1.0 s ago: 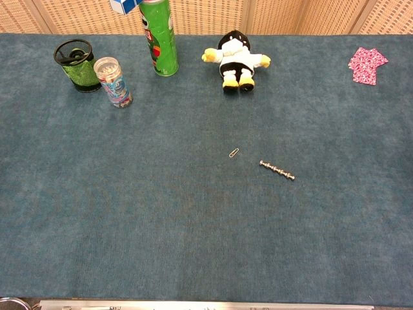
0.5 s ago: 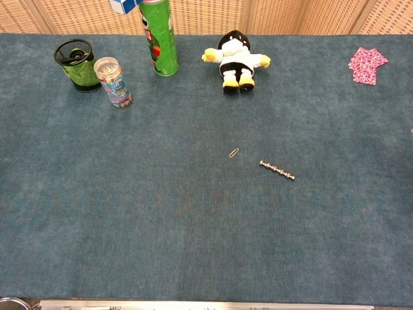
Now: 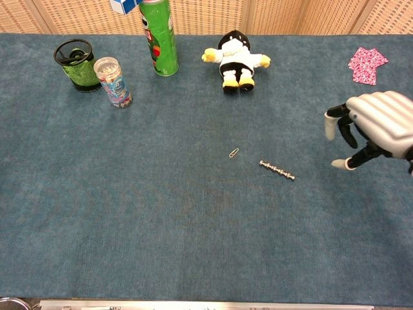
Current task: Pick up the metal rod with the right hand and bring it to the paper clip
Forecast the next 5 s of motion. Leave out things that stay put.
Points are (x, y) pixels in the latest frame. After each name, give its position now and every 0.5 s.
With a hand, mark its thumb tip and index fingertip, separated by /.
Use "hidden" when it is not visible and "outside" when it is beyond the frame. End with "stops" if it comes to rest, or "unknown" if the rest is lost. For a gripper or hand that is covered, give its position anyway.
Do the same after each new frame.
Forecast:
beaded metal rod: (277, 170) (277, 170) (277, 170) (278, 169) (280, 166) (280, 165) (280, 165) (280, 165) (280, 165) (278, 161) (273, 153)
white robot hand: (333, 163)/(330, 138) (296, 172)/(290, 151) (291, 179)/(285, 158) (290, 177)/(285, 158) (294, 170)/(290, 151) (292, 167)/(291, 154) (294, 169)/(292, 158) (294, 170)/(292, 160) (292, 171)/(290, 162) (291, 166)/(289, 158) (287, 158)/(285, 151)

